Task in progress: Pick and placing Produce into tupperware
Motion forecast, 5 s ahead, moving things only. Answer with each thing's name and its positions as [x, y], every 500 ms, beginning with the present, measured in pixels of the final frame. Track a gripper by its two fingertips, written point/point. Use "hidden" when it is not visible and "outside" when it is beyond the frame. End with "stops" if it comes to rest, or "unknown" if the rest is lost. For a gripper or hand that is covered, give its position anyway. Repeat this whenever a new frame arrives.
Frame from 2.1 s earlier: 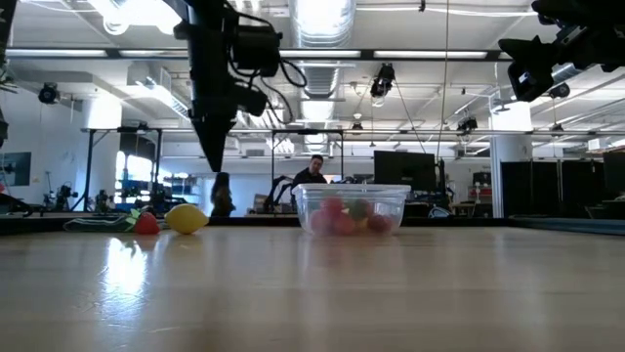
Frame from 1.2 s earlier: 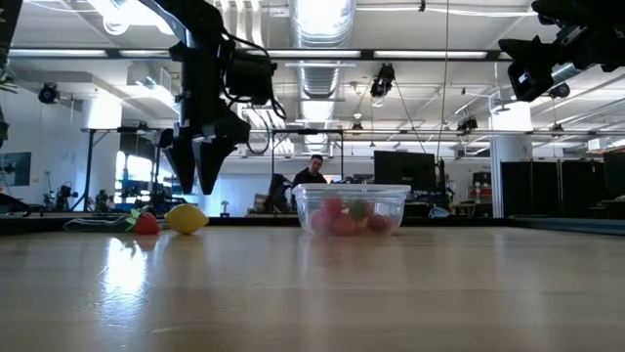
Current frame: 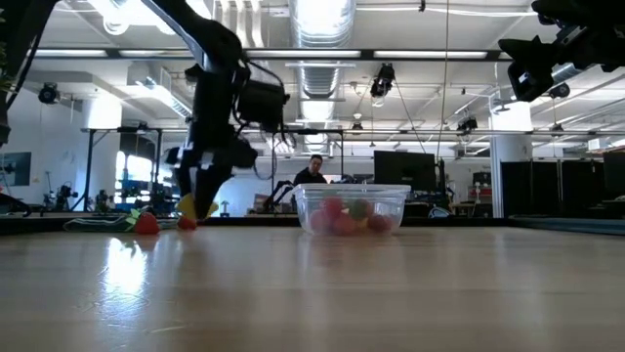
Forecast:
yellow lemon: [196, 206] [279, 214] [279, 218] [285, 218] [288, 218] [281, 218] [302, 219] [330, 219] [357, 220] stops
robot's left gripper: [194, 214]/[205, 216] [323, 115]/[332, 106] [264, 154]/[266, 153] [283, 189]/[276, 197] [297, 212]/[294, 219] [296, 222]/[293, 227] [283, 183]/[280, 188] [349, 122]/[351, 123] [343, 143]/[350, 145] [222, 175]/[233, 182] [183, 208]/[194, 214]

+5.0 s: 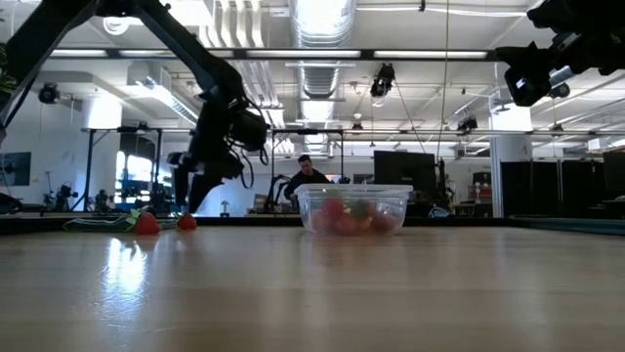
red strawberry: [186, 222] [186, 222] [203, 206] hidden hidden hidden hidden hidden hidden hidden hidden
red strawberry with green leaves: [145, 223] [145, 223] [145, 223] [145, 223] [145, 223] [145, 223] [145, 223] [145, 223] [146, 224] [236, 164] [297, 161]
robot's left gripper: [183, 208]/[194, 214] [184, 228]/[193, 233] [190, 223]/[194, 226] [322, 137]/[326, 132] [332, 166]/[345, 160] [192, 172]/[192, 171] [151, 218]/[148, 225] [143, 228]/[140, 235] [149, 231]/[148, 235] [228, 182]/[232, 182] [330, 136]/[336, 130]

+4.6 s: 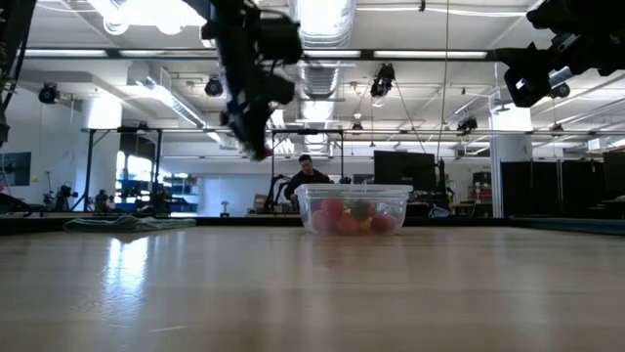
red strawberry with green leaves: [258, 150] [307, 164] [338, 187] [339, 207] stops
robot's left gripper: [258, 159]/[263, 157] [333, 150]/[340, 145] [334, 171]/[344, 166] [306, 93]/[320, 80] [247, 41]/[249, 3] [193, 21]/outside outside [158, 30]/outside [170, 79]/[155, 42] [170, 87]/[157, 51] [173, 98]/[162, 65]
robot's right gripper: [524, 22]/[495, 55] [524, 23]/[495, 55] [524, 23]/[495, 56] [524, 23]/[495, 56] [524, 23]/[495, 56] [524, 23]/[495, 56] [524, 23]/[495, 56] [537, 39]/[504, 64] [525, 58]/[500, 74] [512, 71]/[489, 87] [512, 70]/[489, 91]

